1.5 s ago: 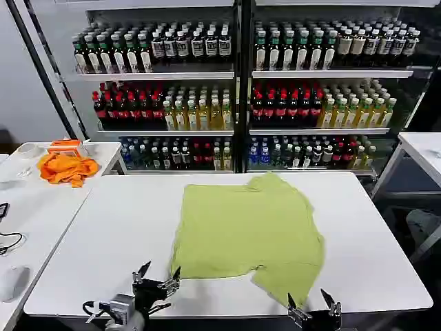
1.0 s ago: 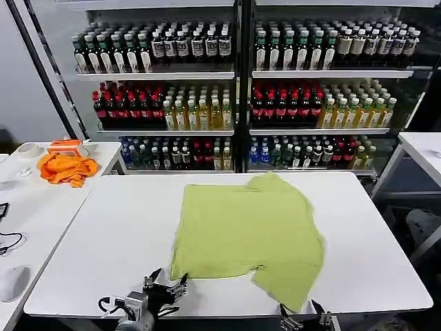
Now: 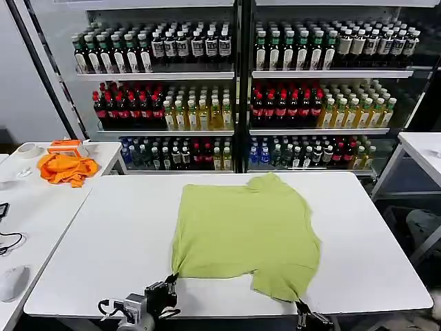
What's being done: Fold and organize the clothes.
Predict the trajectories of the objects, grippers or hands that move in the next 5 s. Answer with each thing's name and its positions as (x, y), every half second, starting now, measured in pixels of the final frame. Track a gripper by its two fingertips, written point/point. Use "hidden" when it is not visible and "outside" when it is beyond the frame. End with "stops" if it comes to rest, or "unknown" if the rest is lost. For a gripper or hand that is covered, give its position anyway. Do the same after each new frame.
green T-shirt: (249, 235) (245, 237) (242, 240) (240, 241) (240, 241) (240, 241) (240, 237) (239, 231) (238, 225) stops
robot's left gripper: (177, 274)/(178, 274) (169, 266)/(170, 266) (162, 258)/(163, 258) (164, 260)/(165, 260) (165, 260)/(166, 261) (165, 260)/(166, 260) (163, 258)/(164, 258) (163, 253)/(163, 253) (168, 250)/(169, 250) (174, 243)/(175, 243) (163, 240)/(186, 242)
robot's right gripper: (298, 297)/(298, 297) (305, 290)/(305, 290) (292, 287)/(318, 282) (271, 311)/(297, 305) (278, 310)/(278, 310) (279, 310)/(279, 310) (289, 296)/(289, 296) (301, 266)/(301, 266) (297, 240)/(297, 240) (293, 234)/(293, 234) (281, 240)/(304, 233)

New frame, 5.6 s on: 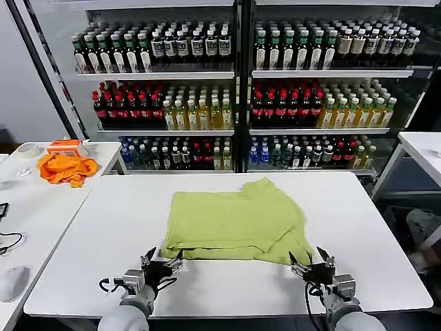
green T-shirt: (238, 224) (238, 224) (238, 228) (238, 231) (238, 245) (237, 258) (236, 259) (236, 259) (236, 259) (236, 258) (232, 255)
robot's left gripper: (159, 246)/(181, 247) (170, 249)/(171, 249) (173, 251)/(173, 251) (171, 257)/(171, 257) (159, 267)/(159, 267) (145, 285)/(169, 285) (139, 282)/(166, 283) (143, 251)/(168, 252) (157, 225)/(180, 226) (157, 220)/(178, 220) (167, 221)/(168, 221)
robot's right gripper: (291, 253)/(315, 249) (302, 258)/(302, 258) (302, 258)/(302, 258) (306, 262)/(306, 262) (314, 281)/(314, 281) (302, 298)/(328, 291) (303, 273)/(330, 266) (287, 232)/(310, 229) (270, 211)/(290, 208) (262, 206)/(281, 205) (265, 205)/(265, 205)

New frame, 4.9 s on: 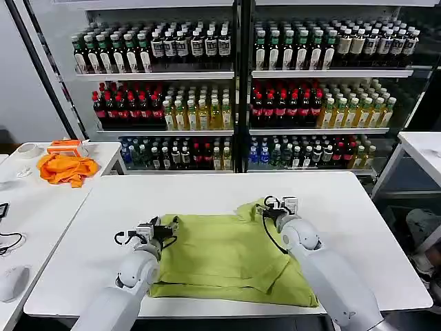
green T-shirt: (233, 255) (231, 254) (229, 254) (228, 255) (227, 256) (225, 261) (224, 266) stops
robot's left gripper: (167, 220)/(168, 220) (168, 225)/(169, 225) (168, 223)/(169, 223) (163, 216)/(163, 216) (161, 218)/(162, 218) (158, 231)/(159, 231) (157, 248)/(157, 248) (149, 251)/(172, 252) (141, 256)/(165, 254) (156, 260)/(157, 260) (156, 265)/(157, 265)
robot's right gripper: (266, 205)/(266, 205) (263, 207)/(263, 207) (265, 201)/(265, 201) (269, 197)/(269, 197) (275, 203)/(275, 203) (278, 225)/(278, 225) (279, 245)/(279, 245) (266, 251)/(289, 246) (272, 249)/(296, 245) (275, 249)/(300, 245) (277, 248)/(302, 244)

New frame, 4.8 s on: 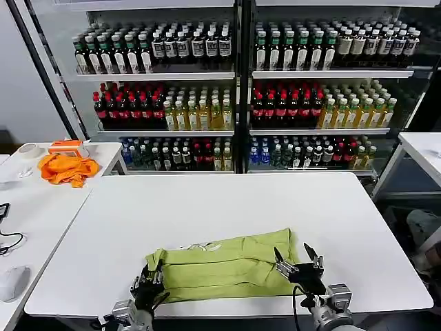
green T-shirt: (223, 268) (223, 268) (184, 260) (179, 256) (196, 256) (197, 257) stops
robot's left gripper: (156, 264)/(157, 264) (155, 263)/(155, 263) (127, 245)/(128, 245) (109, 215)/(110, 215) (167, 212)/(167, 212) (195, 227)/(212, 219) (198, 227)/(216, 222) (153, 235)/(173, 230) (157, 245)/(176, 239) (172, 242)/(173, 242) (171, 241)/(171, 240)
robot's right gripper: (276, 248)/(301, 244) (277, 246)/(302, 243) (279, 244)/(304, 241) (278, 243)/(303, 240) (280, 241)/(305, 237) stops

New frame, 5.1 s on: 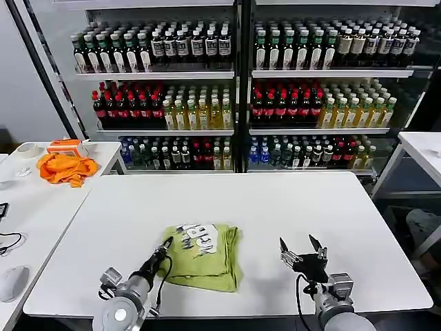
green T-shirt: (200, 257) (179, 250) (158, 243) (136, 235) (182, 233) (212, 230) (212, 230) (212, 230) (212, 229) (224, 222) (238, 214)
robot's left gripper: (170, 239)/(170, 239) (152, 229)/(153, 228) (96, 195)/(96, 195) (151, 218)/(152, 218) (207, 223)/(208, 223) (241, 206)/(263, 211) (211, 195)/(233, 195) (161, 203)/(184, 200) (146, 210)/(170, 207) stops
robot's right gripper: (282, 239)/(306, 236) (281, 237)/(306, 234) (280, 234)/(304, 231) (286, 235)/(312, 233) (292, 234)/(317, 232) (292, 232)/(317, 230) (272, 220)/(294, 221) (249, 206)/(254, 207) (246, 206)/(246, 206) (249, 202)/(249, 202) (268, 189)/(268, 189)

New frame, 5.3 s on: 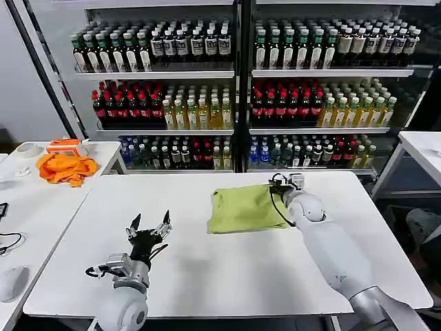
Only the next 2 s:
robot's right gripper: (262, 183)/(280, 181) (271, 178)/(291, 174) (293, 204)/(317, 202) (305, 228)/(331, 226) (314, 233)/(340, 230)

